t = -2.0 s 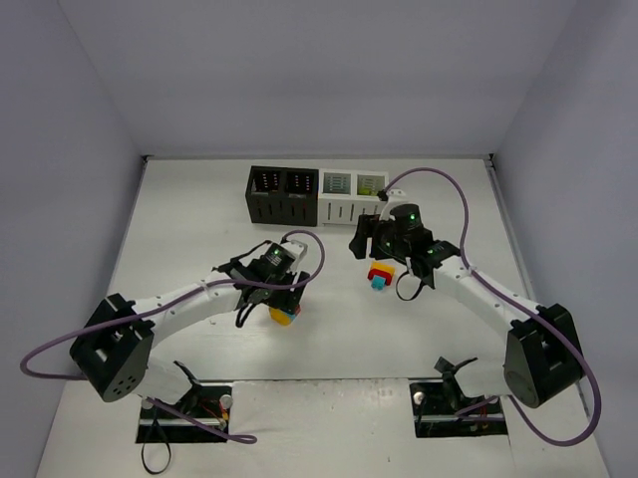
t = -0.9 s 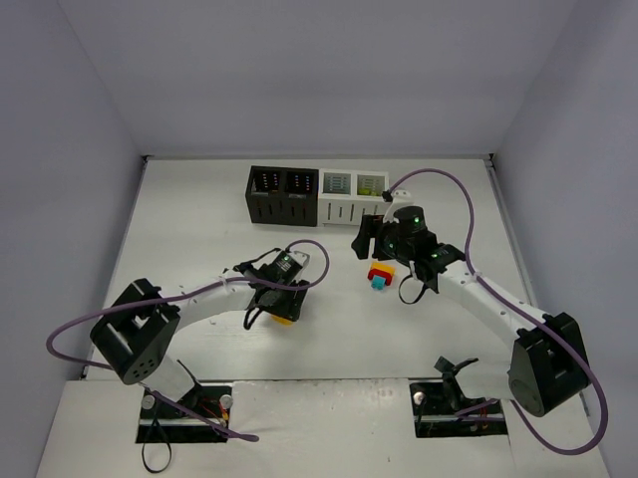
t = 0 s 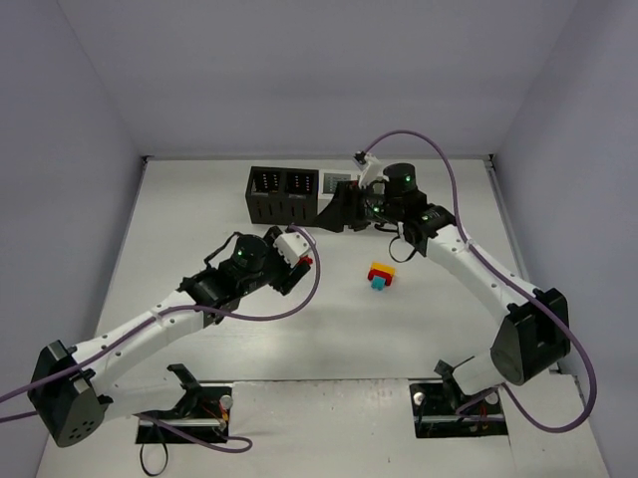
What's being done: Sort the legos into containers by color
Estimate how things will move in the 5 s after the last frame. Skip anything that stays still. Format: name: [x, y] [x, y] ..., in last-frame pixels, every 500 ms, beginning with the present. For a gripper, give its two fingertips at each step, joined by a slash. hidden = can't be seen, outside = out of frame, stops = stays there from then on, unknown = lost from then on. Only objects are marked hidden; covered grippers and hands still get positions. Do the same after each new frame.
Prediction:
long blue lego brick: hidden hidden hidden hidden hidden [300, 257] [300, 257] [298, 259] hidden [268, 256] [268, 255]
long red lego brick: [303, 259] [306, 256] [308, 254] [309, 253] [309, 253] [310, 252] [314, 249] [320, 241] [330, 218] [311, 176] [306, 182]
robot's left gripper: [291, 252]/[304, 269] [294, 248]/[307, 265] [296, 246]/[308, 263] [297, 245]/[309, 263] [297, 245]/[310, 262] [297, 246]/[310, 262] [300, 247]/[313, 262] [293, 250]/[306, 265] [277, 259]/[291, 273] [263, 250]/[280, 262] [261, 254]/[278, 265]
robot's right gripper: [312, 223]/[325, 220] [299, 241]/[311, 238] [296, 245]/[308, 242] [297, 246]/[305, 244] [297, 248]/[303, 246] [299, 248]/[305, 246] [304, 247]/[309, 245] [314, 234]/[320, 233] [324, 215]/[330, 213] [306, 175]/[312, 172] [288, 174]/[294, 170]

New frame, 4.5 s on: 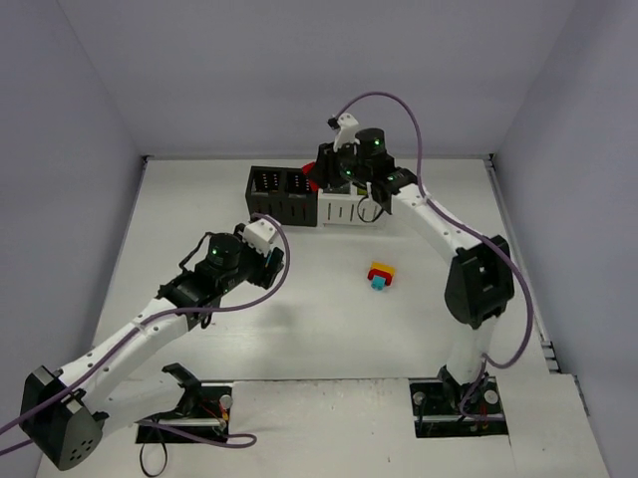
long blue lego brick: [268, 256] [268, 255] [267, 254] hidden hidden [288, 242] [289, 240] [289, 233] [292, 233] stops
long red lego brick: [311, 175] [306, 182] [301, 188] stops
robot's left gripper: [263, 250]/[280, 262] [261, 254]/[278, 265] [261, 254]/[278, 265] [268, 238]/[284, 252] [277, 226]/[290, 243] [281, 228]/[294, 245] [280, 226]/[295, 247] [270, 229]/[288, 255] [273, 228]/[292, 254] [277, 226]/[295, 252] [281, 227]/[299, 252]
robot's right gripper: [305, 175]/[312, 172] [287, 174]/[294, 170] [285, 177]/[298, 170] [286, 209]/[300, 199] [278, 243]/[290, 235] [278, 242]/[285, 238] [280, 240]/[284, 237] [286, 233]/[290, 231] [286, 237]/[290, 234] [288, 240]/[291, 238] [290, 240]/[293, 237]

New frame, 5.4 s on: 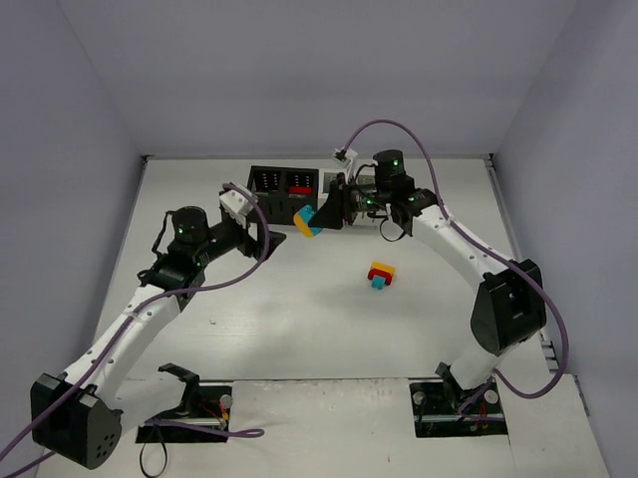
yellow rounded lego brick: [303, 225] [303, 203] [304, 200] [304, 201] [301, 203] [301, 202] [301, 202] [302, 202] [296, 210] [283, 213] [267, 215]
long blue lego brick: [311, 219] [310, 198] [313, 195] [313, 196] [309, 198] [309, 198] [309, 198] [310, 197] [318, 200] [340, 180] [341, 169]
robot's left gripper: [265, 216]/[285, 234] [276, 189]/[291, 208] [286, 187]/[297, 209] [292, 183]/[302, 206] [303, 187]/[311, 207] [303, 192]/[310, 212] [303, 194]/[309, 214] [306, 203]/[308, 208] [304, 211]/[306, 217] [287, 217]/[290, 222] [266, 220]/[271, 223]
robot's right gripper: [307, 224]/[310, 220] [309, 204]/[309, 196] [314, 203]/[312, 195] [314, 204]/[312, 195] [310, 206]/[307, 198] [309, 206]/[307, 198] [309, 206]/[307, 198] [310, 205]/[308, 197] [313, 212]/[310, 204] [340, 185]/[340, 178] [337, 177]/[342, 174]

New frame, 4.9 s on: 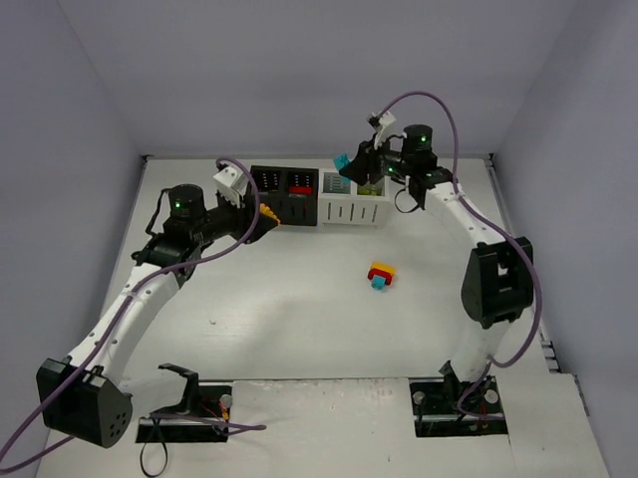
yellow rounded lego brick: [269, 214] [257, 219] hidden hidden hidden hidden [267, 185] stops
long blue lego brick: [343, 166] [334, 179] [335, 185] stops
yellow rectangular lego brick: [383, 268] [383, 268] [383, 268] [383, 268] [383, 268] [383, 268] [383, 268] hidden hidden [354, 268] [345, 259]
red arched lego brick: [380, 276] [380, 276] [380, 276] [380, 276] [380, 276] [380, 276] [380, 276] hidden hidden [347, 274] [338, 264]
robot's left gripper: [270, 218]/[275, 221] [258, 224]/[264, 226] [261, 202]/[267, 204] [265, 178]/[272, 179] [255, 175]/[280, 179] [318, 231]/[343, 242] [353, 271]/[377, 283] [370, 282]/[386, 292] [374, 279]/[382, 284] [359, 281]/[364, 285] [333, 257]/[337, 263]
robot's right gripper: [339, 171]/[343, 167] [331, 178]/[340, 174] [334, 176]/[350, 168] [369, 185]/[390, 181] [373, 213]/[393, 212] [395, 226]/[414, 231] [411, 238]/[428, 247] [418, 238]/[434, 248] [418, 238]/[434, 249] [406, 244]/[419, 250] [352, 241]/[365, 242]

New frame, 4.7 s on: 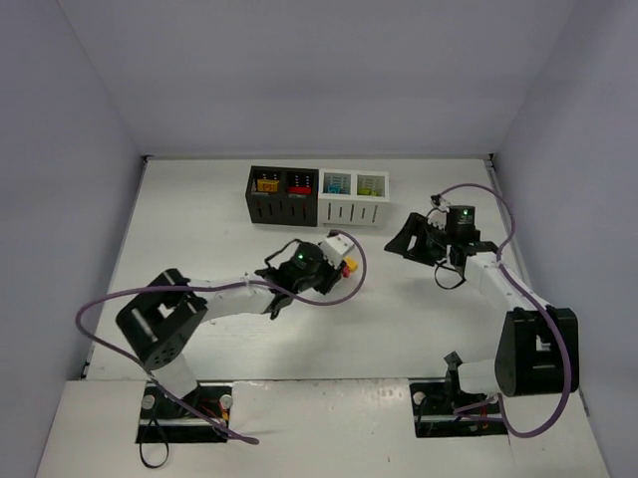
yellow rectangular lego brick: [348, 263] [344, 256] [340, 249] [337, 246] [337, 245] [338, 244] [338, 243] [340, 241] [368, 224] [380, 228] [382, 228]
red arched lego brick: [341, 268] [336, 261] [331, 254] [328, 250] [328, 250] [329, 249] [329, 248] [331, 245] [358, 228] [371, 230] [372, 230]
robot's left gripper: [336, 271]/[341, 275] [330, 254]/[334, 261] [325, 253]/[328, 260] [323, 251]/[326, 258] [322, 253]/[326, 260] [323, 250]/[326, 257] [323, 249]/[326, 256] [321, 247]/[325, 254] [310, 240]/[315, 246] [338, 170]/[342, 175] [332, 178]/[347, 192]
robot's right gripper: [385, 248]/[399, 254] [343, 233]/[353, 234] [337, 235]/[346, 234] [337, 231]/[349, 231] [333, 237]/[345, 235] [324, 246]/[334, 244] [326, 246]/[331, 245] [330, 243]/[334, 243] [360, 223]/[365, 223] [371, 227]/[377, 227] [373, 226]/[378, 226]

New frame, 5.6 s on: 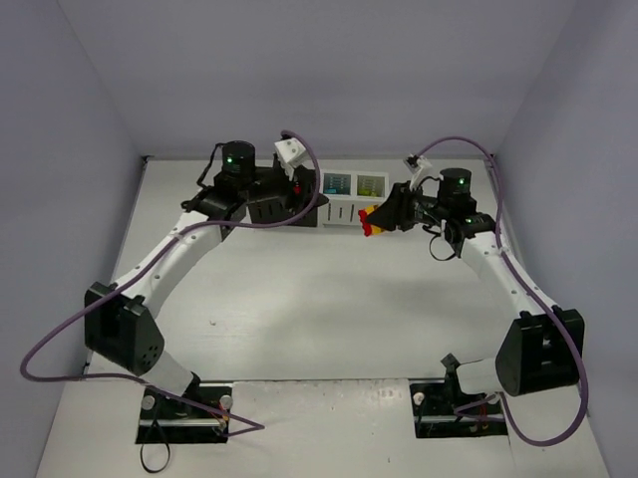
yellow rectangular lego brick: [375, 219] [356, 224] [337, 230] [332, 231] [332, 231] [332, 234] [332, 237] [332, 238] [344, 228] [356, 226] [363, 228]
red arched lego brick: [365, 222] [346, 229] [327, 235] [322, 237] [323, 238] [323, 240] [323, 243] [323, 244] [314, 247] [304, 214] [299, 180]
robot's left gripper: [318, 180]/[329, 199] [321, 224]/[324, 243] [322, 228]/[325, 246] [325, 234]/[326, 243] [325, 236]/[326, 243] [325, 236]/[325, 243] [324, 242]/[324, 247] [324, 242]/[324, 248] [315, 251]/[316, 256] [296, 196]/[300, 200] [292, 183]/[298, 185]
robot's right gripper: [365, 219]/[370, 217] [330, 230]/[332, 225] [322, 236]/[323, 230] [322, 236]/[323, 230] [322, 237]/[322, 231] [322, 237]/[322, 231] [322, 237]/[322, 229] [322, 234]/[322, 229] [335, 223]/[336, 218] [351, 211]/[354, 207] [353, 218]/[356, 215]

